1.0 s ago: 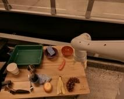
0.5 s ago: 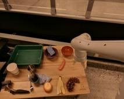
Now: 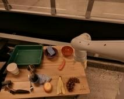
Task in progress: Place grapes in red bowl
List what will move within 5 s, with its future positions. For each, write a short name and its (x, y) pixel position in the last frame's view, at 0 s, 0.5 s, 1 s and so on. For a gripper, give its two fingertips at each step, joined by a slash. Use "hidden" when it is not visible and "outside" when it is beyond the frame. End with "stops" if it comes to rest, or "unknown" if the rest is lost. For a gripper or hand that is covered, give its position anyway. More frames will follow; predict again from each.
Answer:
bunch of dark red grapes: (72, 84) (72, 84) (72, 84) (72, 84) (72, 84) (72, 84) (72, 84) (71, 77) (70, 70) (70, 62) (70, 61)
robot's right gripper: (75, 64)/(87, 68) (75, 64)/(87, 68) (75, 64)/(87, 68) (75, 68)/(87, 72) (72, 76)/(83, 81) (69, 80)/(80, 85) (68, 83)/(78, 87) (70, 82)/(73, 83) (70, 71)/(71, 72) (71, 58)/(71, 58) (71, 57)/(72, 58)

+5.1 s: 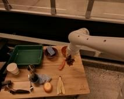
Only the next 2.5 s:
bunch of dark red grapes: (70, 60) (69, 51) (64, 46) (64, 44) (66, 43) (67, 43)
robot's right gripper: (71, 57)/(71, 57) (69, 48)/(70, 48) (64, 42)/(66, 43) (62, 42)/(67, 44) (63, 41)/(68, 43) (63, 39)/(73, 43)

